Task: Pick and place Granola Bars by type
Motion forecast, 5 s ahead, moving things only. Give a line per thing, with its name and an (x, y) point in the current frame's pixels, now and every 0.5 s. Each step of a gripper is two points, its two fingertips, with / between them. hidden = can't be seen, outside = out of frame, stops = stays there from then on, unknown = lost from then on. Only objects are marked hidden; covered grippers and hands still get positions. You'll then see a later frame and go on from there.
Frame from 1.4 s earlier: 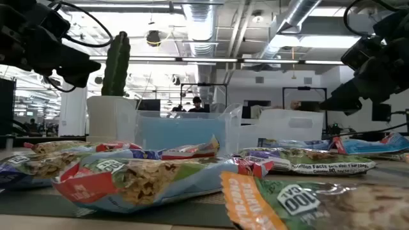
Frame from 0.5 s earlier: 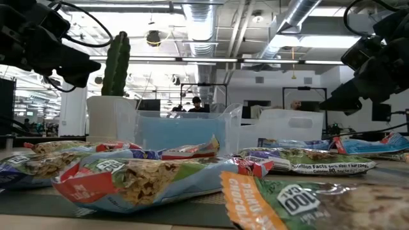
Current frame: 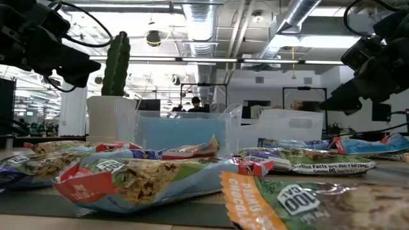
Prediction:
blue and red granola bar: (83, 149) (83, 149) (83, 149) (83, 149) (83, 149) (83, 149) (83, 149) (83, 149) (85, 144) (94, 118) (130, 57)
robot's left gripper: (99, 67)/(89, 60) (102, 65)/(93, 64) (97, 67)/(88, 57) (108, 71)/(105, 63) (119, 68)/(109, 63) (93, 114)/(75, 114) (87, 138)/(60, 141) (91, 157)/(62, 163) (84, 159)/(73, 161) (79, 145)/(70, 146) (133, 43)/(128, 37)

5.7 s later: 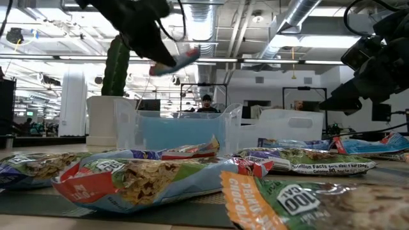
blue and red granola bar: (174, 63) (177, 114) hidden hidden hidden hidden hidden hidden hidden hidden hidden
blue and red granola bar: (190, 154) (190, 154) (190, 154) (190, 154) (190, 154) (190, 154) (190, 154) (190, 154) (190, 154) (188, 155) (181, 150)
robot's left gripper: (177, 67)/(177, 67) (174, 115)/(173, 116) (173, 119)/(173, 120) (174, 114)/(174, 117) (178, 66)/(173, 66) (113, 47)/(89, 43) (115, 43)/(90, 42) (165, 73)/(138, 79) (204, 126)/(175, 138) (206, 143)/(175, 156) (198, 155)/(163, 167)

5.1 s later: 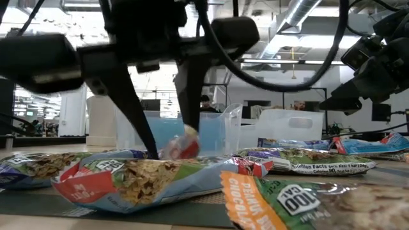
blue and red granola bar: (180, 149) (186, 154) (189, 154) (193, 132) (198, 105) (199, 95) (199, 60) (195, 39) (191, 79) (194, 110) hidden
robot's left gripper: (192, 147)/(159, 157) (192, 157)/(159, 168) (182, 162)/(173, 164) (191, 137)/(184, 140) (196, 83)/(195, 83) (194, 84)/(194, 84) (202, 30)/(202, 30) (194, 28)/(193, 28) (191, 73)/(191, 73) (193, 108)/(193, 108) (194, 108)/(194, 109)

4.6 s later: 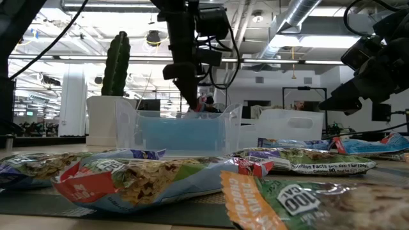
blue and red granola bar: (155, 183) (155, 183) (155, 183) (155, 183) (155, 183) (155, 183) (155, 183) (155, 183) (156, 182) (158, 177) (186, 144)
robot's left gripper: (194, 108)/(194, 108) (195, 107)/(194, 109) (195, 79)/(193, 79) (181, 32)/(178, 23) outside outside (198, 84)/(212, 69) (185, 145)/(216, 127) (174, 191)/(211, 183) (182, 190)/(197, 188) (203, 170)/(215, 167)

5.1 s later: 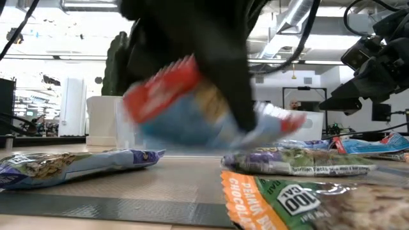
blue and red granola bar: (208, 114) (273, 8) (275, 6) (227, 27) (178, 49) (181, 85) (183, 115) hidden hidden hidden hidden
robot's left gripper: (232, 136)/(246, 128) (281, 19)/(293, 8) (280, 18)/(291, 10) (215, 24)/(218, 23) (177, 52)/(178, 53) (177, 89)/(176, 90) (181, 117)/(180, 118) (182, 116)/(181, 119) (184, 100)/(183, 102) (168, 59)/(167, 55) (112, 17)/outside

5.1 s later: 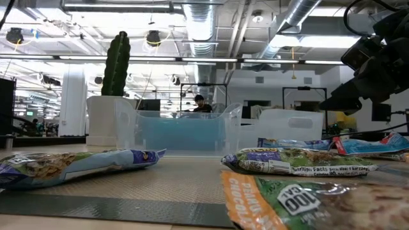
blue and purple granola bar: (74, 167) (74, 167) (74, 167) (74, 167) (74, 167) (81, 163) (89, 158) (119, 109) (161, 26) (167, 36) (167, 60)
robot's left gripper: outside (71, 23)/(80, 1) (91, 127)/(106, 123) (82, 150)/(98, 148) (79, 150)/(96, 149) (84, 167)/(101, 169) (93, 166)/(94, 167) (128, 118)/(131, 117) (170, 34)/(171, 32) (169, 38)/(171, 37) (172, 60)/(173, 59)

